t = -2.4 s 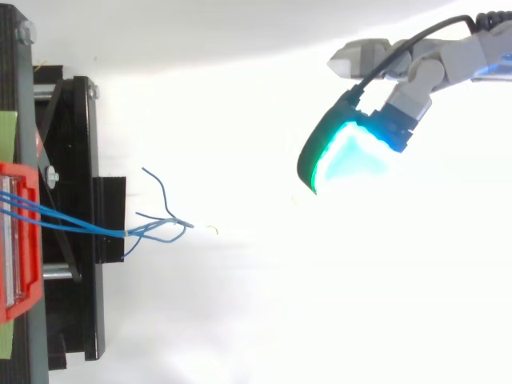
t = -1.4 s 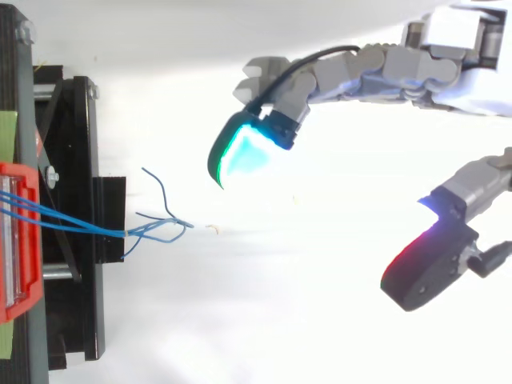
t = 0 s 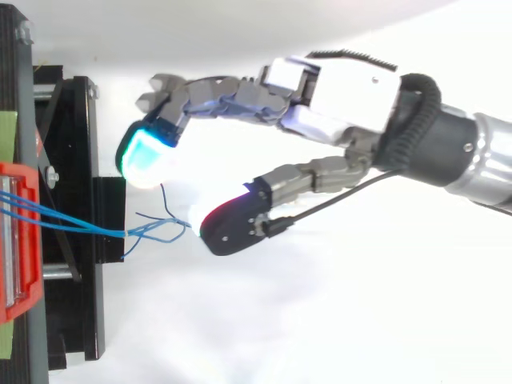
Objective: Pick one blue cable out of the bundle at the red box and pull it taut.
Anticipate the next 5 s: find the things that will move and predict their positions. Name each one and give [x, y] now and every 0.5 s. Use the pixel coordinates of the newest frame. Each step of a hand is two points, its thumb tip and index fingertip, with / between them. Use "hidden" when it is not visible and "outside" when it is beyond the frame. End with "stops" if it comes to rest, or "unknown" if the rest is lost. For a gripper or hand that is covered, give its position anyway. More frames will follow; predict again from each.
tied blue cable bundle: [108, 232] [108, 232] [108, 232] [108, 232] [108, 232] [108, 232] [110, 232] [114, 233] [114, 225] [114, 225] [119, 224]
single blue cable: [96, 231] [96, 231] [96, 231] [96, 231] [96, 231] [96, 231] [97, 231] [100, 232] [101, 224] [102, 225] [106, 225]
robot hand: [197, 234]/[138, 184] [151, 277]/[110, 245] [134, 282]/[108, 256] [130, 282]/[106, 257] [133, 259]/[107, 239] [139, 254]/[114, 240] [137, 259]/[115, 251] [135, 261]/[118, 259] [121, 251]/[103, 252] [118, 253]/[100, 253] [122, 260]/[105, 255]

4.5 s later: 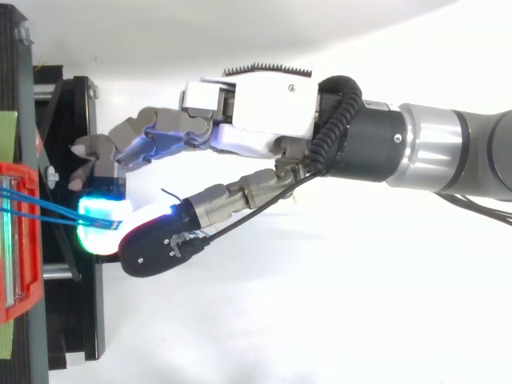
tied blue cable bundle: [114, 225] [119, 224] [124, 222] [127, 220] [131, 217] [138, 214] [148, 210] [154, 208] [170, 203] [179, 197] [181, 192]
single blue cable: [102, 225] [106, 225] [110, 225] [113, 222] [116, 220] [122, 218] [131, 215] [136, 214] [148, 208] [155, 204] [158, 201]
robot hand: [118, 253]/[100, 253] [122, 260]/[105, 255] [124, 263]/[109, 256] [121, 260]/[111, 254] [118, 257]/[113, 253] [121, 249]/[122, 250] [129, 240]/[134, 245] [131, 236]/[140, 243] [140, 234]/[151, 236] [148, 234]/[156, 231] [153, 237]/[156, 227]

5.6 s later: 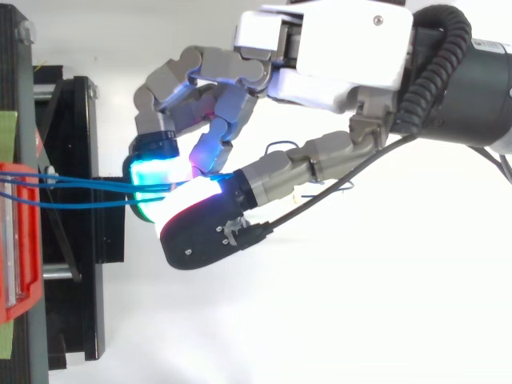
tied blue cable bundle: [184, 186] [181, 191] [182, 195] [181, 196] [182, 195] [182, 194] [182, 195] [182, 195] [182, 198] [182, 201] [180, 202]
single blue cable: [162, 198] [160, 203] [160, 206] [160, 210] [160, 210] [160, 210] [160, 210] [160, 212] [147, 224] [101, 255] [103, 255]
robot hand: [160, 240]/[157, 222] [174, 260]/[153, 227] [160, 246]/[153, 229] [176, 266]/[156, 232] [162, 253]/[158, 231] [171, 262]/[158, 232] [172, 264]/[158, 232] [159, 250]/[158, 231] [168, 262]/[158, 233] [187, 283]/[156, 236] [183, 278]/[156, 237]

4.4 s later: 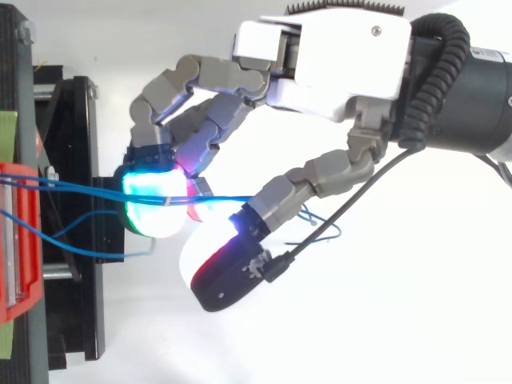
robot hand: [188, 284]/[156, 236] [183, 279]/[156, 237] [179, 274]/[156, 237] [174, 270]/[156, 238] [161, 254]/[157, 237] [160, 253]/[157, 237] [168, 266]/[158, 237] [156, 250]/[158, 235] [159, 255]/[160, 234] [168, 269]/[161, 234] [151, 239]/[160, 233]

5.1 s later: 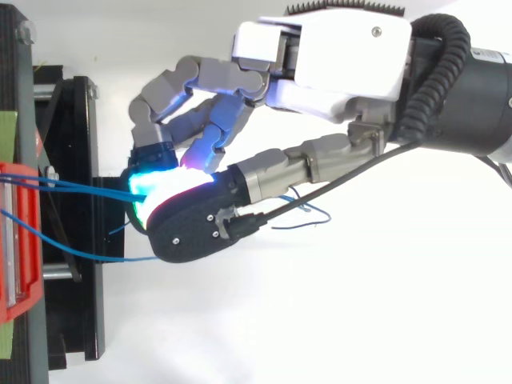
tied blue cable bundle: [181, 199] [179, 202] [178, 203] [177, 204] [176, 206] stops
robot hand: [146, 230]/[160, 233] [148, 238]/[160, 233] [153, 247]/[159, 234] [157, 256]/[159, 235] [163, 266]/[155, 236] [168, 277]/[155, 239] [167, 273]/[155, 238] [175, 273]/[156, 239] [148, 240]/[157, 237] [149, 246]/[157, 236] [158, 260]/[156, 236]

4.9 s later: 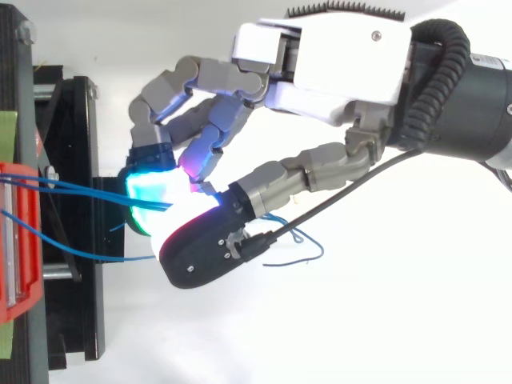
tied blue cable bundle: [179, 208] [174, 211] [175, 212] [175, 212] [171, 214] [164, 215] [157, 219] [156, 219] [158, 222] [155, 223] [155, 226]
robot hand: [158, 259]/[156, 235] [158, 264]/[155, 238] [154, 258]/[154, 238] [152, 254]/[153, 239] [155, 260]/[153, 239] [162, 268]/[151, 241] [173, 278]/[148, 243] [160, 268]/[147, 242] [160, 271]/[147, 243] [172, 285]/[147, 245] [178, 296]/[148, 247]

